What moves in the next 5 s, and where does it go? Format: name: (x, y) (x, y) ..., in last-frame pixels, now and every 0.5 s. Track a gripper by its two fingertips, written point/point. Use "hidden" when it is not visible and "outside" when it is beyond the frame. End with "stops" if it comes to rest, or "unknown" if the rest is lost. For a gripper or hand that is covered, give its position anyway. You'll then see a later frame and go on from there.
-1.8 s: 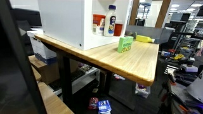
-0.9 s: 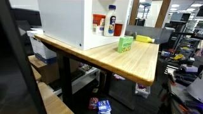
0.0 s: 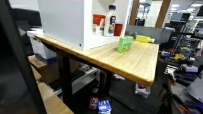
yellow sponge: hidden hidden hidden hidden (122, 2) (121, 5) (120, 11) (119, 15) (119, 17) stops
gripper: outside outside outside outside outside (124, 5)/(122, 4) (122, 11)/(120, 10) (120, 15)/(118, 15) (120, 17)/(118, 16) (120, 17)/(118, 16) (120, 18)/(118, 18)

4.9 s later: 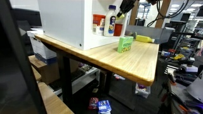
yellow sponge: (119, 17) (119, 22) stops
gripper: (120, 17)/(118, 17) (123, 23)/(119, 22) (126, 20)/(121, 19) (141, 8)/(138, 6) outside outside outside outside outside outside outside

